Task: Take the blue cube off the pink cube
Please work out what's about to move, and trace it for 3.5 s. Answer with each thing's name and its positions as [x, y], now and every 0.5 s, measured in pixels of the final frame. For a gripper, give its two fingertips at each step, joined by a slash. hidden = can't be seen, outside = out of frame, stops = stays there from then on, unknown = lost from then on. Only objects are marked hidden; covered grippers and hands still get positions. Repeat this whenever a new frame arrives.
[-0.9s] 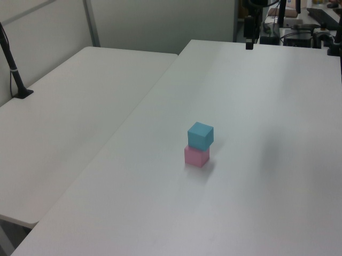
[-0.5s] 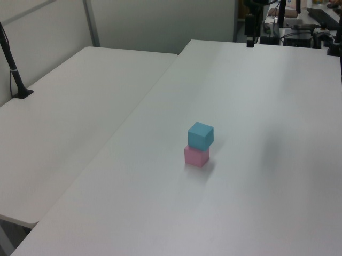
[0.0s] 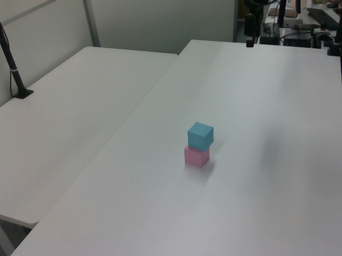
blue cube: [200, 136] [200, 136] [200, 136] [200, 136] [199, 132] [206, 115] [209, 113] [210, 116]
gripper: [256, 38]/[250, 48] [239, 63]/[230, 73] [218, 109]/[204, 122] [210, 126]/[195, 139] [204, 131]/[196, 139] [210, 108]/[205, 116] [213, 109]/[207, 116] [212, 96]/[202, 108]

